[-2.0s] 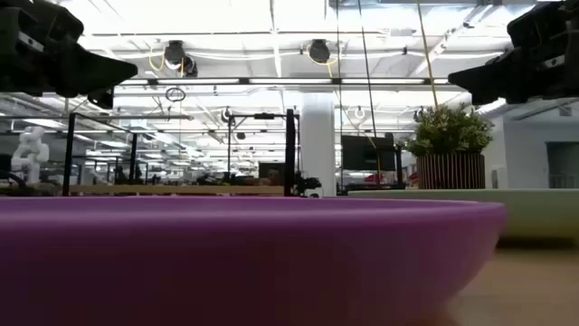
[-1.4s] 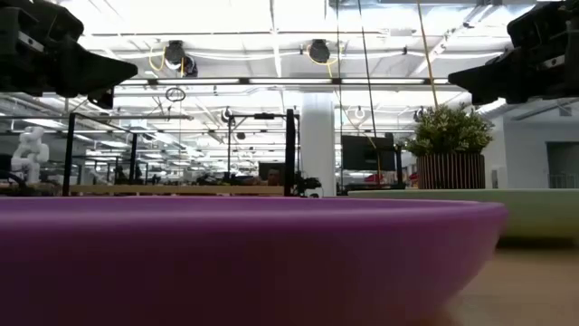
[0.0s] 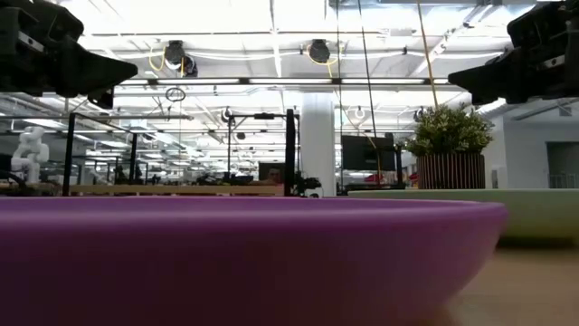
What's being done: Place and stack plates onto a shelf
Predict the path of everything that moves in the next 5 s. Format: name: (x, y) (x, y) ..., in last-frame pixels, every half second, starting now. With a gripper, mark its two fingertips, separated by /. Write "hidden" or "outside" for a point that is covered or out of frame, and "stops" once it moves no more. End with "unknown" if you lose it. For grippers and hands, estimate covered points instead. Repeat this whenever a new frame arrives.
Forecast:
robot's left gripper: (135, 69)/(134, 69) (135, 69)/(134, 69) (135, 69)/(134, 69) (135, 69)/(134, 69) (135, 69)/(134, 69) (135, 69)/(134, 69) (135, 69)/(134, 69) (135, 69)/(134, 69) (135, 69)/(134, 69) (135, 70)/(134, 69) (137, 57)/(136, 56)
robot's right gripper: (452, 89)/(452, 89) (452, 89)/(452, 89) (452, 89)/(452, 89) (452, 89)/(452, 89) (452, 89)/(452, 89) (452, 65)/(452, 65) outside outside (390, 7)/(390, 7) (423, 59)/(423, 59) (427, 108)/(427, 108)

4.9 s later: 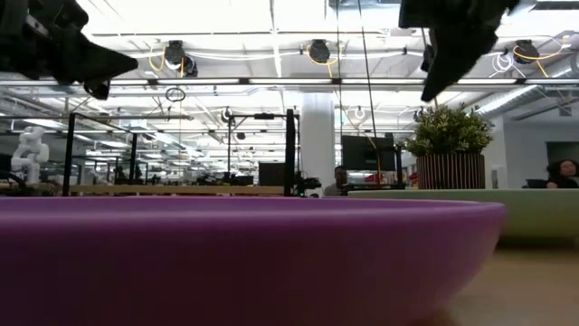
pale green plate: (498, 216) (498, 216) (498, 216) (498, 216) (498, 216) (498, 216) (485, 208) (454, 189) (423, 169) (380, 90) (353, 38)
robot's left gripper: (136, 63)/(135, 63) (154, 38)/(153, 37) (167, 26)/(167, 25) (153, 49)/(152, 48) (153, 78)/(151, 76) (176, 56)/(174, 55) (178, 52)/(177, 51) (179, 53)/(177, 51) (189, 44)/(188, 43) (230, 23)/(227, 18) outside
robot's right gripper: (426, 101)/(426, 101) (427, 116)/(427, 116) (427, 119)/(427, 119) (428, 129)/(428, 129) (537, 131)/(535, 132) outside outside outside (530, 184)/(530, 184) (484, 107)/(484, 107) (470, 60)/(470, 60)

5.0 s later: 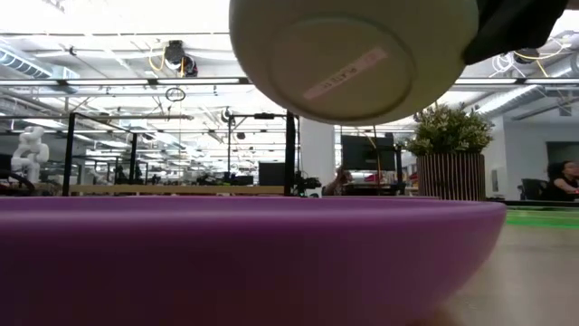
pale green plate: (353, 36) (344, 48) (335, 50) (315, 58) (292, 67) (290, 56) (285, 56) (257, 45) (219, 82) (190, 110) (172, 132)
robot's left gripper: outside outside (206, 43)/(167, 40) (196, 68)/(186, 69) (190, 76)/(187, 77) (202, 74)/(200, 75) (216, 55)/(214, 55) (210, 42)/(209, 43) (187, 89)/(186, 89) (172, 109)/(171, 109) (150, 145)/(150, 145)
robot's right gripper: (472, 59)/(472, 59) (476, 83)/(476, 83) (474, 71)/(474, 71) (464, 80)/(464, 80) (399, 58)/(379, 56) outside/(339, 5) outside outside outside outside outside

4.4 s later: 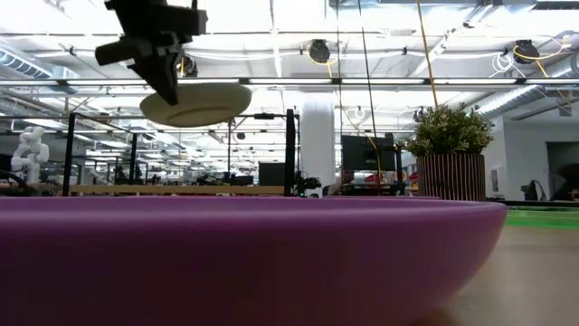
pale green plate: (195, 104) (177, 126) (159, 149) (140, 171) (140, 173) stops
robot's left gripper: (176, 104)/(176, 105) (160, 133)/(160, 133) (142, 163)/(141, 164) (140, 175)/(139, 175) (138, 177)/(138, 177) (145, 176)/(145, 179) (145, 178)/(145, 180) (146, 172)/(148, 180) (166, 153)/(169, 162) (194, 117)/(194, 122) (185, 78)/(179, 79)
robot's right gripper: outside outside outside outside outside outside outside outside outside (458, 23)/(432, 42) (557, 100)/(514, 111)

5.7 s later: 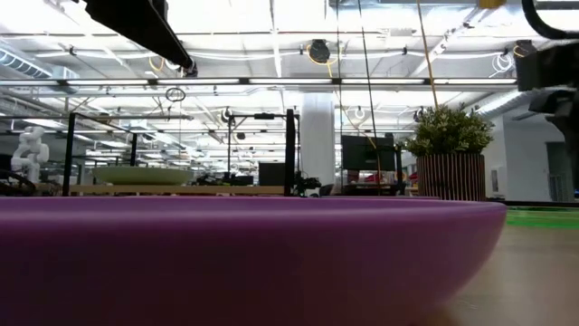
translucent green plate: (548, 218) (548, 218) (548, 218) (548, 216) (497, 174) (396, 109) (321, 62) (261, 38) (232, 75) (223, 113) (230, 148)
robot's left gripper: (191, 65)/(185, 62) (190, 65)/(184, 62) (190, 65)/(184, 62) (186, 64)/(178, 60) (185, 65)/(178, 61) (181, 62)/(173, 57) (166, 67)/(157, 60) (152, 60)/(141, 48) stops
robot's right gripper: outside outside outside outside (516, 153)/(516, 153) (416, 91)/(416, 91) (335, 53)/(335, 53) (277, 33)/(277, 33) (232, 72)/(232, 72) (228, 114)/(228, 114) (236, 148)/(236, 148)

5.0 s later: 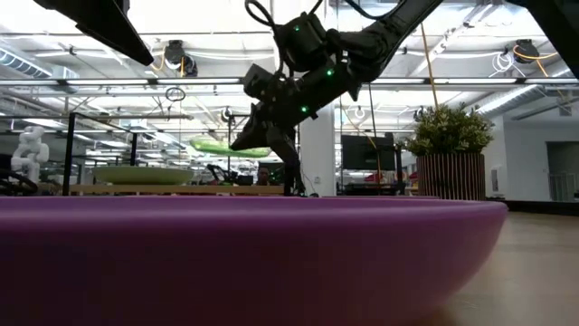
translucent green plate: (230, 148) (239, 150) (235, 143) (239, 156) (244, 175) (249, 182) stops
robot's left gripper: (151, 62)/(140, 51) (151, 62)/(140, 51) (152, 62)/(142, 52) (154, 61)/(144, 51) (154, 61)/(144, 52) (154, 61)/(144, 51) (152, 62)/(141, 52) (139, 55)/(124, 42) (170, 77)/(149, 70) (168, 152)/(138, 161) (163, 202)/(136, 221)
robot's right gripper: (236, 148)/(236, 148) (243, 150)/(243, 150) (231, 136)/(231, 136) (236, 167)/(236, 167) (240, 173)/(240, 173) (241, 175)/(241, 170) (236, 124)/(238, 117) (331, 71)/(328, 72) (388, 70)/(382, 73) stops

